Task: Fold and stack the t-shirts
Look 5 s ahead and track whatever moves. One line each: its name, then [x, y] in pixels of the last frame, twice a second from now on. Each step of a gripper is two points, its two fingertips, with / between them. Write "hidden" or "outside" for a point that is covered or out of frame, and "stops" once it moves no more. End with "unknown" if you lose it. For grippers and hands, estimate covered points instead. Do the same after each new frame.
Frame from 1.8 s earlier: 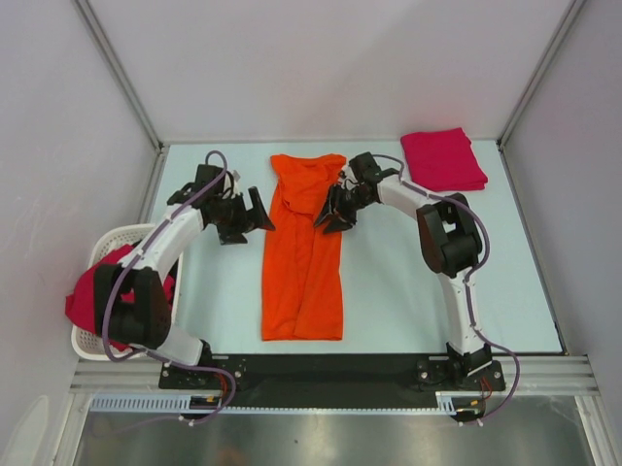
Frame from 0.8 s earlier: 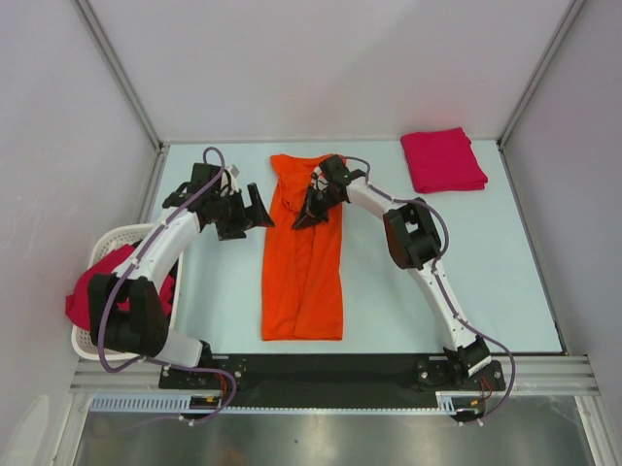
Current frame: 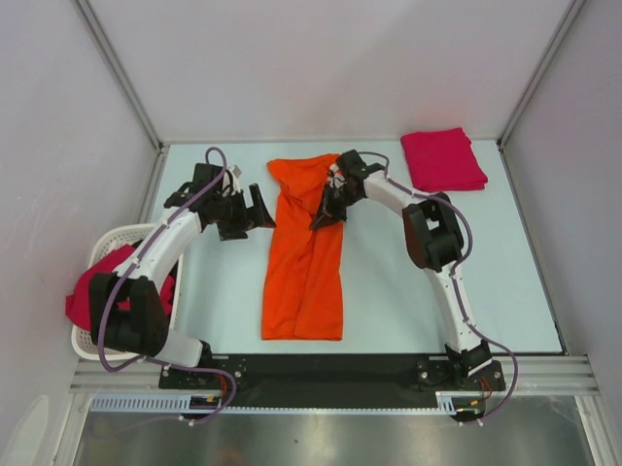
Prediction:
robot's left gripper: [248, 235]/[274, 225] [251, 232]/[277, 223] [276, 184]/[298, 173] [264, 176]/[283, 164] [267, 189]/[283, 177] [282, 184]/[282, 184] [279, 160]/[286, 151] [255, 184]/[273, 166] [245, 264]/[262, 254] [243, 322]/[263, 314] [252, 327]/[274, 318]
robot's right gripper: [311, 230]/[311, 230] [300, 231]/[319, 240] [322, 190]/[341, 200] [330, 194]/[349, 204] [337, 191]/[355, 201] [347, 185]/[365, 197] [346, 195]/[364, 207] [334, 210]/[355, 222] [344, 253]/[364, 263] [347, 301]/[366, 311] [332, 302]/[345, 313]

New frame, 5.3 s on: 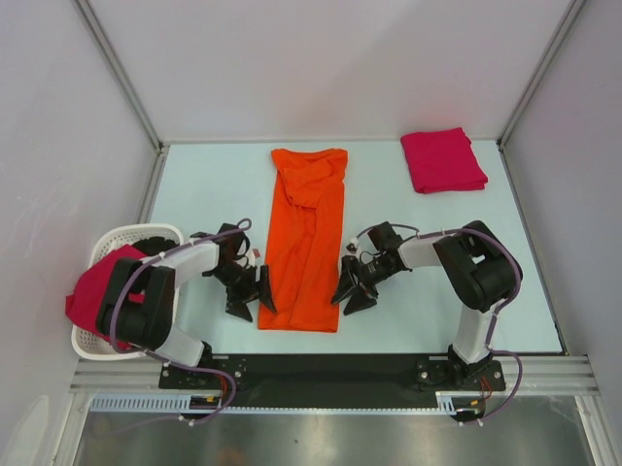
robot's left gripper: [253, 319]/[275, 311] [256, 327]/[277, 320] [258, 329]/[277, 321] [260, 328]/[278, 321] [262, 327]/[282, 319] [264, 326]/[286, 315] stops
robot's right gripper: [331, 304]/[343, 313] [328, 319]/[342, 327] [321, 324]/[331, 327] [337, 319]/[363, 317] [335, 322]/[359, 325] [310, 315]/[331, 320] [305, 332]/[311, 333] [313, 338]/[313, 338] [311, 341]/[337, 339] [314, 332]/[333, 340] [311, 327]/[322, 337]

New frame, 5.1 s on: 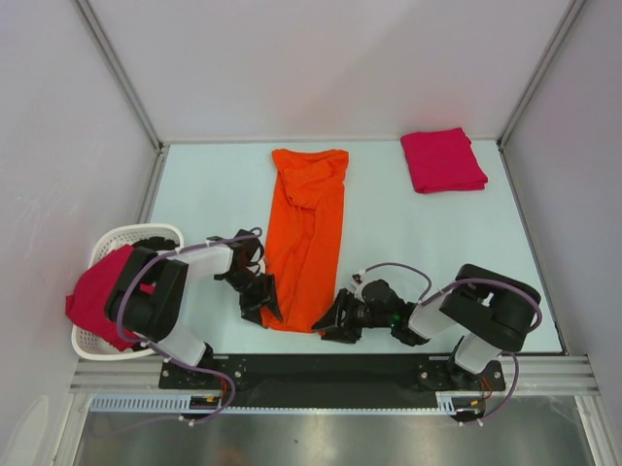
orange t-shirt: [304, 239] [304, 239] [305, 239] [306, 236] [307, 231] [307, 222] [307, 215] [306, 212] stops
robot's left gripper: [267, 326]/[281, 320] [270, 326]/[276, 324] [268, 320]/[268, 320] [269, 310]/[269, 310] [273, 304]/[273, 304] [282, 281]/[282, 281] [289, 257]/[289, 257] [280, 247]/[280, 247] [278, 229]/[286, 226] [267, 232]/[294, 224] [277, 225]/[277, 225]
robot's right gripper: [313, 328]/[322, 336] [325, 334]/[325, 334] [336, 329]/[336, 329] [336, 323]/[336, 323] [330, 310]/[330, 310] [325, 285]/[325, 285] [324, 253]/[324, 253] [327, 246]/[327, 246] [327, 235]/[327, 235] [321, 226]/[349, 230] [327, 226]/[327, 226]

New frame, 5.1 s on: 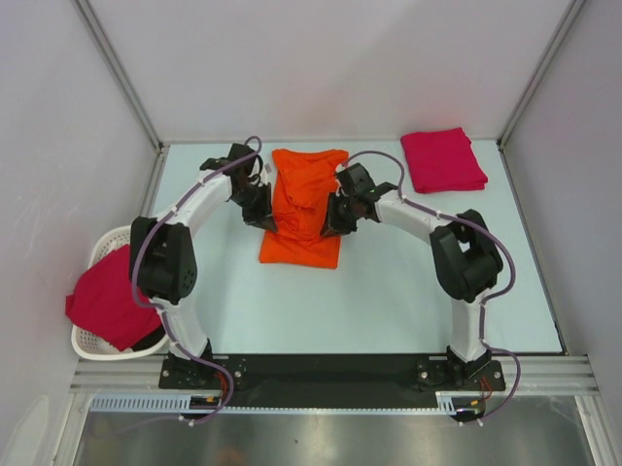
robot's left gripper: [276, 230]/[276, 230] [266, 239]/[281, 235] [264, 242]/[280, 238] [261, 246]/[277, 242] [258, 247]/[274, 244] [254, 247]/[270, 244] [254, 247]/[270, 243] [254, 250]/[270, 246] [253, 245]/[278, 238] [242, 260]/[264, 247] [251, 263]/[268, 250]
robot's right gripper: [321, 235]/[324, 235] [302, 227]/[310, 227] [307, 235]/[316, 233] [310, 232]/[319, 228] [300, 240]/[309, 235] [307, 241]/[307, 241] [309, 229]/[309, 229] [307, 212]/[322, 205] [322, 221]/[351, 212] [354, 257]/[376, 269] [329, 250]/[343, 267]

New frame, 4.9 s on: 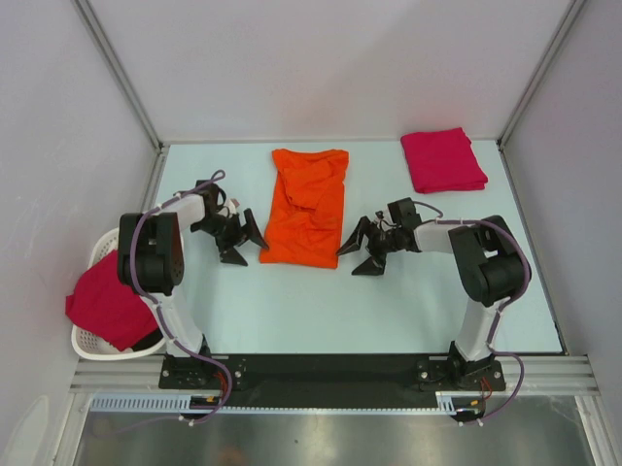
orange t-shirt: [305, 209] [305, 209] [305, 208] [307, 210] [307, 217] [307, 218] [307, 213] [307, 203] [307, 200] [308, 196] [308, 193]
robot's left gripper: [248, 264]/[268, 249] [260, 260]/[263, 257] [264, 260]/[264, 260] [262, 260]/[262, 260] [262, 271]/[262, 271] [263, 274]/[263, 274] [264, 244]/[264, 244] [264, 229]/[264, 229] [267, 209]/[267, 209] [271, 189]/[271, 189] [275, 178]/[275, 178]
robot's right gripper: [336, 255]/[352, 272] [323, 252]/[329, 260] [324, 252]/[324, 252] [330, 260]/[330, 260] [335, 269]/[335, 269] [337, 271]/[337, 271] [334, 260]/[334, 260] [334, 235]/[334, 235] [331, 221]/[331, 221] [335, 204]/[335, 204] [336, 192]/[336, 192]

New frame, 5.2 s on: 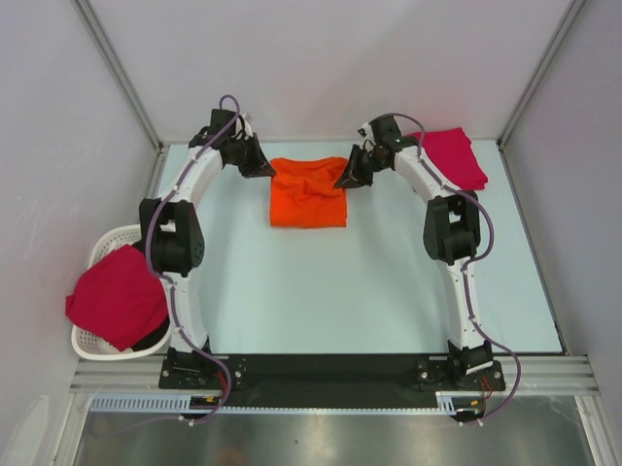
orange t-shirt: [308, 192] [312, 189] [313, 188] [313, 188] [313, 188] [313, 190] [315, 198] [316, 206] [316, 214] [317, 222] [317, 223]
robot's left gripper: [275, 173]/[275, 173] [281, 164]/[281, 164] [273, 163]/[293, 149] [274, 177]/[295, 163] [271, 205]/[293, 191] [287, 210]/[294, 205] [293, 210]/[293, 210] [294, 237]/[294, 237] [276, 245]/[301, 234] [273, 199]/[299, 190] [276, 214]/[299, 205]
robot's right gripper: [336, 188]/[336, 188] [340, 171]/[340, 171] [332, 171]/[352, 182] [339, 155]/[361, 164] [342, 184]/[364, 193] [332, 191]/[348, 199] [340, 205]/[340, 205] [347, 233]/[347, 233] [342, 231]/[357, 235] [350, 199]/[373, 201] [345, 205]/[365, 208]

